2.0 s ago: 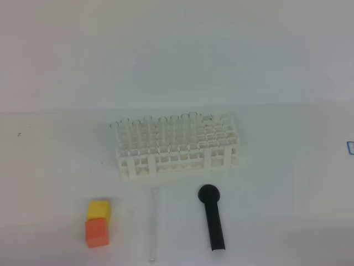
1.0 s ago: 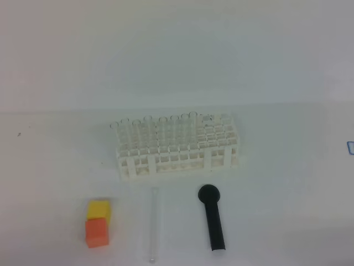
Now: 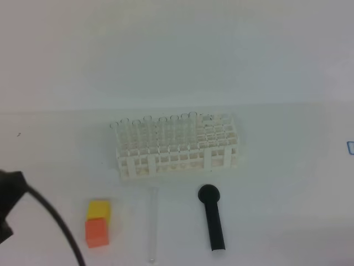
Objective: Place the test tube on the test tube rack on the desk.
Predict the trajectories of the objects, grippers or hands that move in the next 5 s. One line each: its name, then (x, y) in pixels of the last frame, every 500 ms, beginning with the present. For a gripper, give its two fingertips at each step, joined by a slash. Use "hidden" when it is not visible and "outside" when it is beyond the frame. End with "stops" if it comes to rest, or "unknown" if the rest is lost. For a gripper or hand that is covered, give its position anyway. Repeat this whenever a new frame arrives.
clear glass test tube: (154, 224) (154, 224) (154, 224) (154, 224) (156, 209) (160, 169) (164, 130) (172, 158) (189, 169) (208, 168) (220, 188)
left gripper: outside (36, 172)/(54, 175) (98, 217)/(118, 231) (123, 231)/(144, 235) (140, 223)/(161, 222) (147, 182)/(163, 183) (155, 141)/(164, 144) (167, 177)/(178, 183) (189, 184)/(201, 194) (212, 183)/(224, 196) (220, 202)/(233, 215)
right gripper: outside outside outside outside outside outside outside outside (323, 178)/(328, 166) (262, 175)/(268, 152) (228, 178)/(232, 147)

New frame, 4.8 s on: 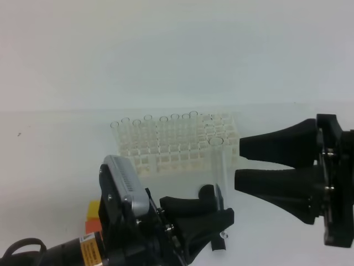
clear glass test tube: (220, 187) (220, 188) (219, 188) (222, 189) (251, 181) (307, 165) (315, 184) (314, 196) (314, 200) (315, 197) (315, 195)
left gripper: (220, 202)/(233, 215) (220, 202)/(233, 215) (220, 202)/(233, 216) (221, 204)/(234, 218) (229, 219)/(243, 234) (202, 229)/(214, 236) (114, 185)/(131, 187) (88, 162)/(99, 165) (84, 165)/(95, 168) (81, 165)/(92, 168) outside
right gripper: (235, 180)/(240, 147) (217, 175)/(220, 145) (205, 167)/(208, 145) (199, 162)/(201, 146) (225, 158)/(228, 140) (277, 146)/(282, 125) (282, 167)/(286, 145) (280, 181)/(284, 159) (280, 186)/(283, 163) (280, 182)/(283, 160) (280, 180)/(284, 158)

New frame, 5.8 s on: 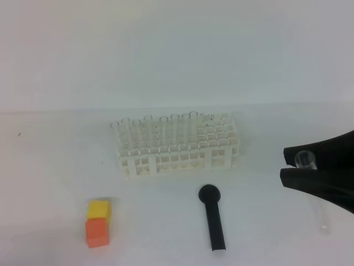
clear glass test tube: (315, 192) (314, 195) (292, 190) (270, 166) (247, 110) (208, 106) (203, 113) (204, 111) (203, 113) (204, 120) (205, 131)
right gripper: (280, 177)/(284, 156) (279, 180)/(283, 159) (261, 170)/(265, 152) (247, 139)/(256, 129) (231, 80)/(246, 77) (196, 80)/(209, 76) (190, 87)/(203, 82) (191, 85)/(203, 80) (191, 87)/(202, 83) (189, 93)/(202, 86) (185, 98)/(201, 88)

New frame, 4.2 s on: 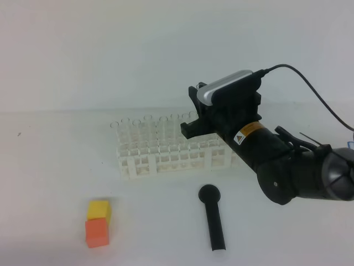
clear glass test tube: (203, 114) (205, 125) (206, 134) stops
right gripper: (191, 89)/(202, 85) (187, 95)/(202, 87) (188, 89)/(203, 79) (214, 40)/(222, 33) (241, 23)/(248, 16) (231, 39)/(237, 32) outside outside outside outside outside

